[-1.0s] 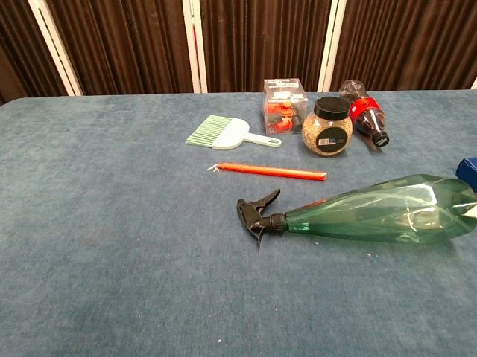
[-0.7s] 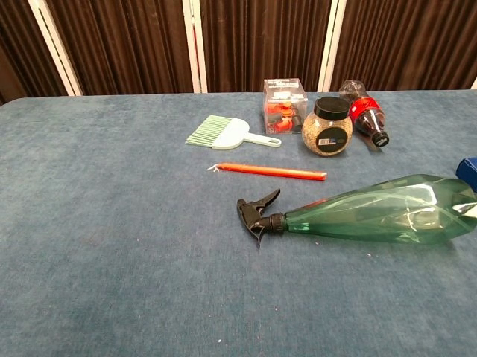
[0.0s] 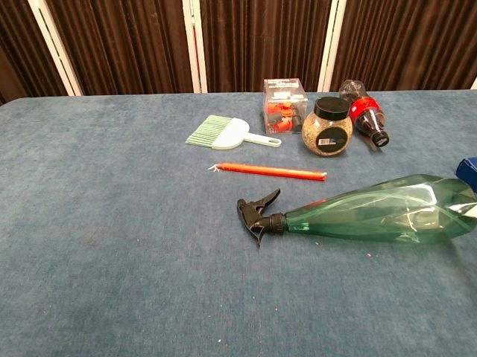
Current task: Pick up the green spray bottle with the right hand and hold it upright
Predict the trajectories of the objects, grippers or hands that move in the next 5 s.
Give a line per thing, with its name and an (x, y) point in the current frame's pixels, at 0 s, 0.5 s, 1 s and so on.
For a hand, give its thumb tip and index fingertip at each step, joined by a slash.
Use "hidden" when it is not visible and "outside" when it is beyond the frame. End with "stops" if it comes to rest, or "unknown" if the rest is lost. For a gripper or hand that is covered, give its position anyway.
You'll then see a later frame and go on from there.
green spray bottle: (370, 213) (370, 213) (370, 213) (368, 210) (342, 179) (327, 110) (368, 70) (402, 93) (396, 138) (393, 148) (393, 146)
right robot hand: outside (409, 292)/(365, 187) (345, 257)/(306, 178) (330, 242)/(306, 198) (311, 206)/(295, 166) (303, 126)/(302, 85) (352, 39)/(368, 19) (405, 37)/(416, 28) (388, 116)/(393, 96) (380, 134)/(385, 113) (382, 142)/(395, 107)

